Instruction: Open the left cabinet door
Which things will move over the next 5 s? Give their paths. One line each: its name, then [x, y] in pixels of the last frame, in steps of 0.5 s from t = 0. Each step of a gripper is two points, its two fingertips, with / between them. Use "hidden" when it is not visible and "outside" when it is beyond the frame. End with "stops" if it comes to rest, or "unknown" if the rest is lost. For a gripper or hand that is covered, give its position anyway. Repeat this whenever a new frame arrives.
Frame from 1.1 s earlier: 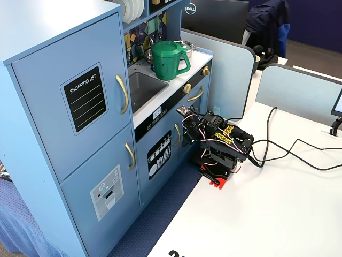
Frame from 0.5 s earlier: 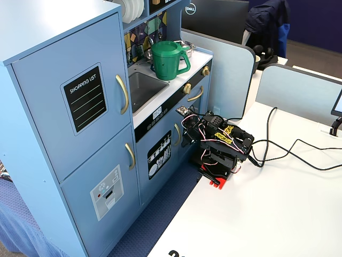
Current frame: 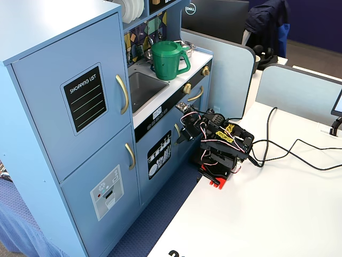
blue cabinet door with shopping list: [80, 95] [80, 95] [80, 95] [80, 95] [80, 95] [80, 95] [80, 95] [80, 95] [82, 96] [88, 98] [89, 99]
black robot gripper: [176, 142]/[177, 143] [173, 132]/[173, 133] [164, 120]/[164, 124] [154, 107]/[153, 115] [145, 99]/[144, 110] [137, 97]/[137, 110] [129, 98]/[129, 111] [122, 100]/[122, 112] [120, 105]/[121, 118] [128, 115]/[130, 129] [140, 109]/[141, 123]

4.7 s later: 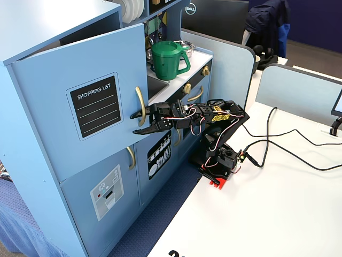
blue cabinet door with shopping list: [89, 99] [90, 99] [90, 100] [93, 102] [95, 105] [99, 111] stops
black robot gripper: [130, 117]/[133, 132] [146, 104]/[146, 118] [157, 95]/[155, 108] [149, 100]/[148, 114] [141, 105]/[142, 120] [144, 118]/[146, 133] [145, 104]/[145, 118] [161, 125]/[162, 129] [168, 132]/[169, 135] [175, 140]/[176, 142] [182, 147]/[182, 148]

